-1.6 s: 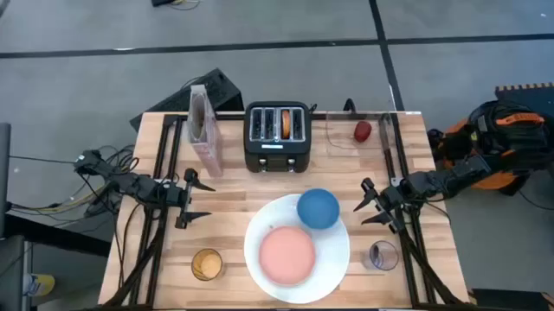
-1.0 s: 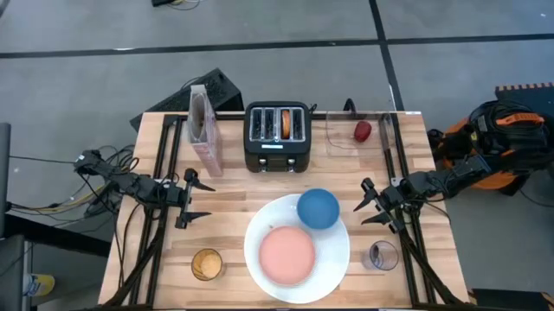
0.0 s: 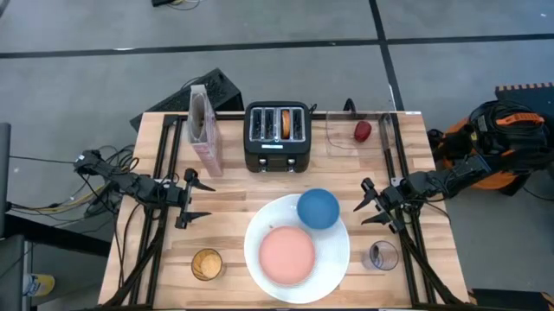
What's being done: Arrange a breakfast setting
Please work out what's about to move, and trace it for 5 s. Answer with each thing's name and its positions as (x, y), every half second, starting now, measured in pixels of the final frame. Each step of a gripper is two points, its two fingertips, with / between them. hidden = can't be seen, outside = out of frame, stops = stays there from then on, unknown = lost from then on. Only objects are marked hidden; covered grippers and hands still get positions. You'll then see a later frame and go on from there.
robot's left gripper: (215, 192)/(211, 213) (215, 192)/(211, 213) (215, 192)/(211, 213) (215, 192)/(211, 213) (215, 192)/(211, 213) (215, 192)/(211, 213) (215, 192)/(211, 213) (215, 192)/(211, 213) (215, 187)/(212, 204) (203, 180)/(204, 191) (202, 180)/(212, 187)

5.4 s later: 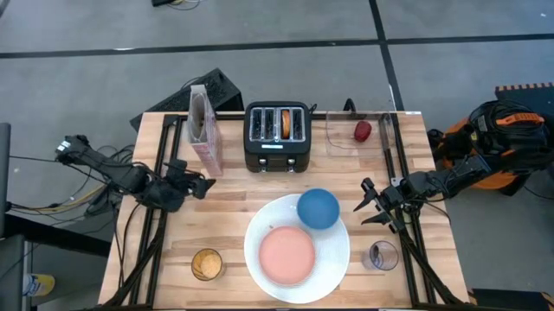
pink cereal box: (204, 132) (204, 131) (206, 127) (206, 126) (206, 125) (205, 124) (205, 124) (204, 123) (200, 122) stops
robot's left gripper: (202, 174)/(216, 179) (205, 167)/(223, 169) (207, 159)/(227, 160) (203, 153)/(223, 152) (205, 151)/(222, 148) (210, 150)/(218, 149) (210, 151)/(219, 150) (208, 150)/(216, 149) (202, 148)/(210, 150) (196, 149)/(202, 153) (181, 133)/(185, 140)

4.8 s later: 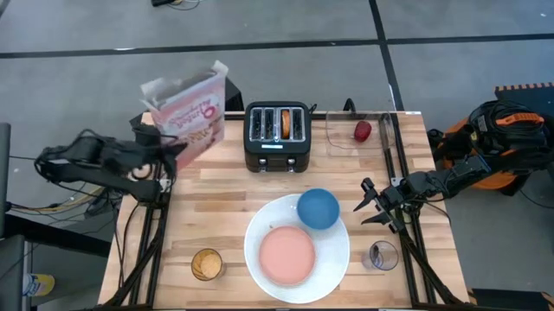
pink cereal box: (189, 116) (209, 124) (263, 164) (265, 167) (268, 170) (270, 173) (272, 169) (273, 166) stops
robot's left gripper: (181, 137)/(187, 143) (196, 135)/(200, 145) (227, 153)/(228, 163) (244, 153)/(242, 162) (250, 157)/(247, 164) (251, 153)/(248, 161) (256, 151)/(252, 158) (255, 146)/(251, 152) stops

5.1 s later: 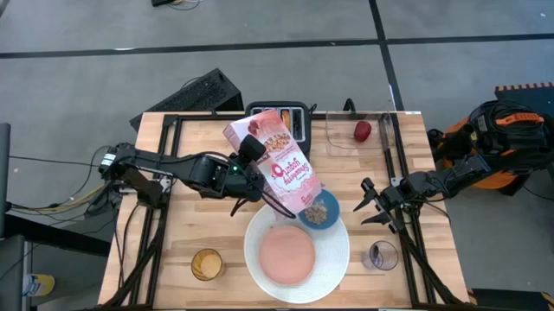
pink cereal box: (272, 162) (272, 162) (271, 162) (270, 162) (271, 162) (272, 163) (273, 164) (270, 165) (270, 168) (271, 170) (259, 153)

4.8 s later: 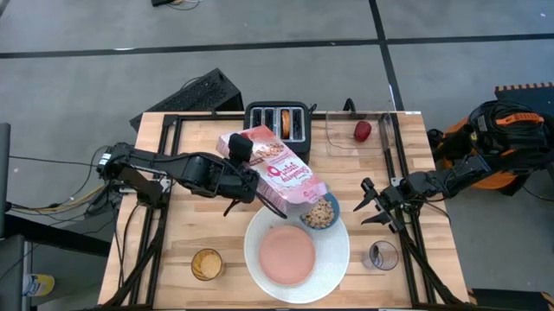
pink cereal box: (271, 171) (242, 126) (213, 81) (180, 60) (174, 86) (185, 110) (190, 119) (192, 123) (195, 127) stops
robot's left gripper: (250, 151)/(248, 159) (247, 140)/(248, 149) (214, 105)/(220, 113) (163, 92)/(173, 96) (172, 122)/(180, 124) (188, 138)/(196, 140) (191, 147)/(197, 148) (193, 148)/(200, 149) (194, 151)/(208, 154) (198, 159)/(212, 161) (193, 167)/(209, 173)

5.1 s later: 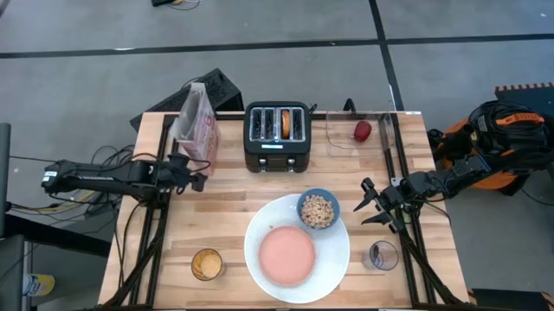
robot's left gripper: (192, 171)/(208, 176) (204, 187)/(213, 194) (224, 184)/(225, 193) (238, 177)/(242, 185) (261, 145)/(272, 153) (278, 126)/(294, 131) (277, 118)/(295, 122) (278, 118)/(296, 122) (279, 119)/(297, 124) (279, 118)/(295, 122) (284, 120)/(292, 122)

